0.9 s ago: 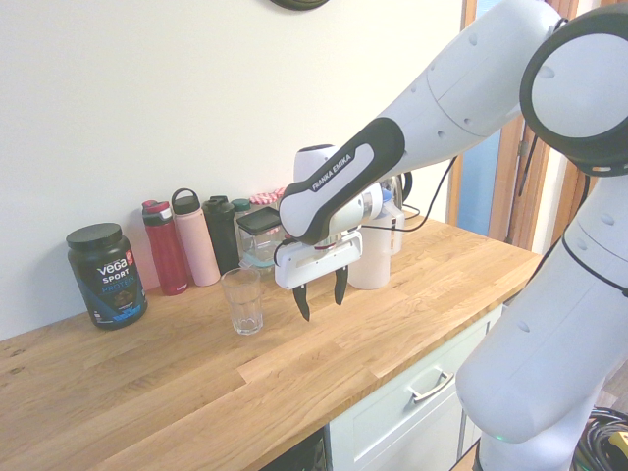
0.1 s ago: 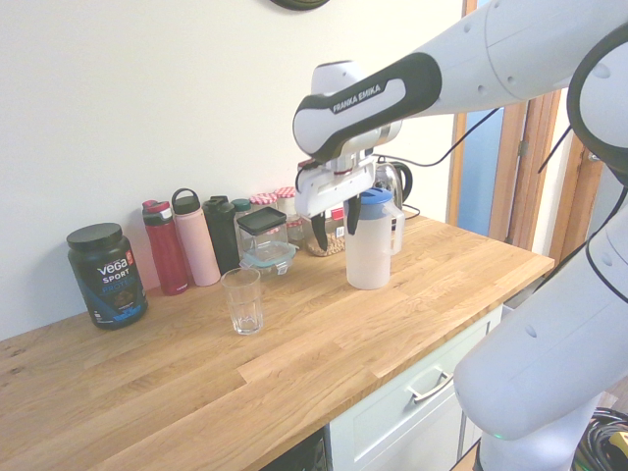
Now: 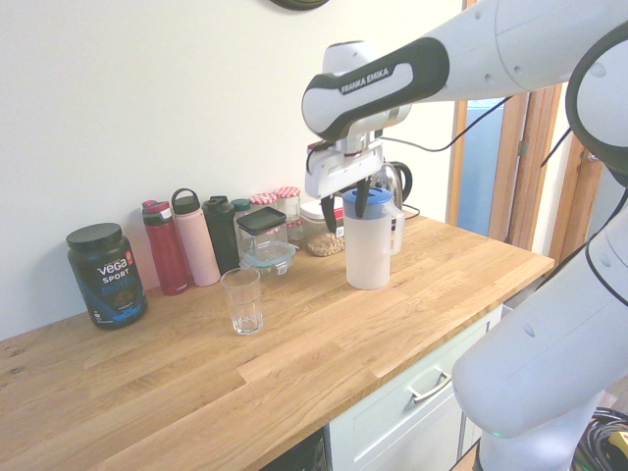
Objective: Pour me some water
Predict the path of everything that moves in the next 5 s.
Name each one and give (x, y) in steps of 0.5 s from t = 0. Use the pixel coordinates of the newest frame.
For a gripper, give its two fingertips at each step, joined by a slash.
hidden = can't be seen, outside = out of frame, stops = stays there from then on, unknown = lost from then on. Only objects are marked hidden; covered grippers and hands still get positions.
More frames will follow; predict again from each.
translucent pitcher with blue lid: (370, 238) (370, 238) (370, 238) (370, 238) (370, 238) (366, 238) (340, 239) (312, 240) (285, 241) (293, 258) (302, 260)
white gripper with black fingers: (334, 233)/(360, 218) (358, 226)/(384, 213) (380, 221)/(404, 210) (379, 226)/(402, 215) (384, 227)/(397, 218) (384, 227)/(395, 220) (359, 222)/(368, 215) (333, 218)/(339, 210) (306, 213)/(311, 205) (305, 228)/(310, 220) (309, 229)/(313, 220)

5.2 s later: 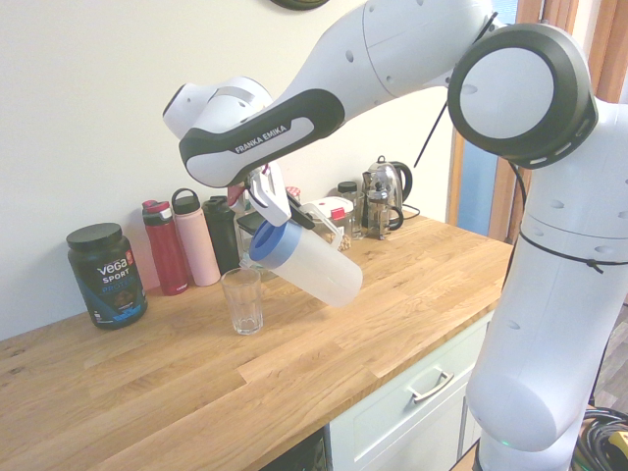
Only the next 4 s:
translucent pitcher with blue lid: (306, 260) (301, 257) (296, 254) (300, 244) (326, 220) (354, 219) (358, 217) (364, 222) (371, 231)
white gripper with black fingers: (311, 229)/(314, 220) (303, 225)/(306, 218) (298, 224)/(300, 216) (304, 213)/(307, 205) (342, 190)/(346, 184) (378, 199)/(383, 193) (381, 205)/(388, 199) (386, 212)/(394, 206) (393, 221)/(400, 213)

